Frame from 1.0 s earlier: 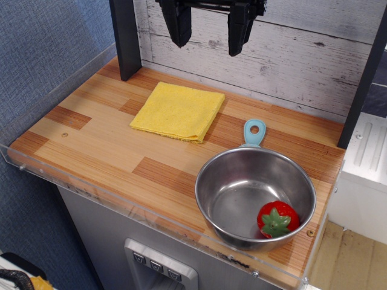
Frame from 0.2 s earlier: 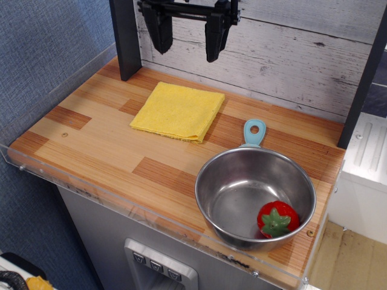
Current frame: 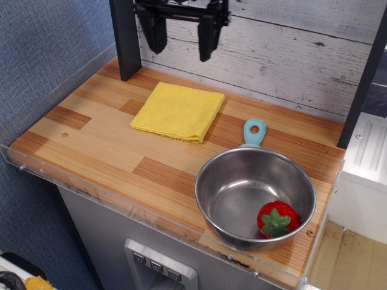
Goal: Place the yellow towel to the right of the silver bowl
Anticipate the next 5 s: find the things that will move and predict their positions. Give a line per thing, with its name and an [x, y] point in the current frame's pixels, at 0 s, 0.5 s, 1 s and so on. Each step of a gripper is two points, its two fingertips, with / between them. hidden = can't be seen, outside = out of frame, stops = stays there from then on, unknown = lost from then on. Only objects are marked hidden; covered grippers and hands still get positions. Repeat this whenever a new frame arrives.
folded yellow towel: [178, 112] [178, 112] [178, 112] [178, 112] [178, 112] [179, 110] [182, 104] [177, 116] [172, 128] [166, 151] [160, 173]
black robot gripper: [157, 54]/[204, 61] [151, 66]/[194, 74] [154, 81]/[194, 88] [152, 83]/[191, 90] [150, 85]/[189, 91] [152, 101]/[190, 107] [154, 108]/[191, 116] [148, 121]/[185, 128] [142, 134]/[180, 140] [133, 146]/[173, 153] [125, 158]/[166, 166]

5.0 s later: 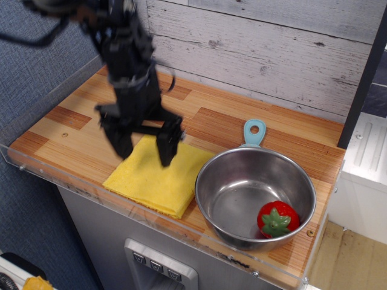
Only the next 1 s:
black robot gripper: [125, 158]/[166, 166] [133, 111]/[179, 118] [141, 63]/[193, 71]

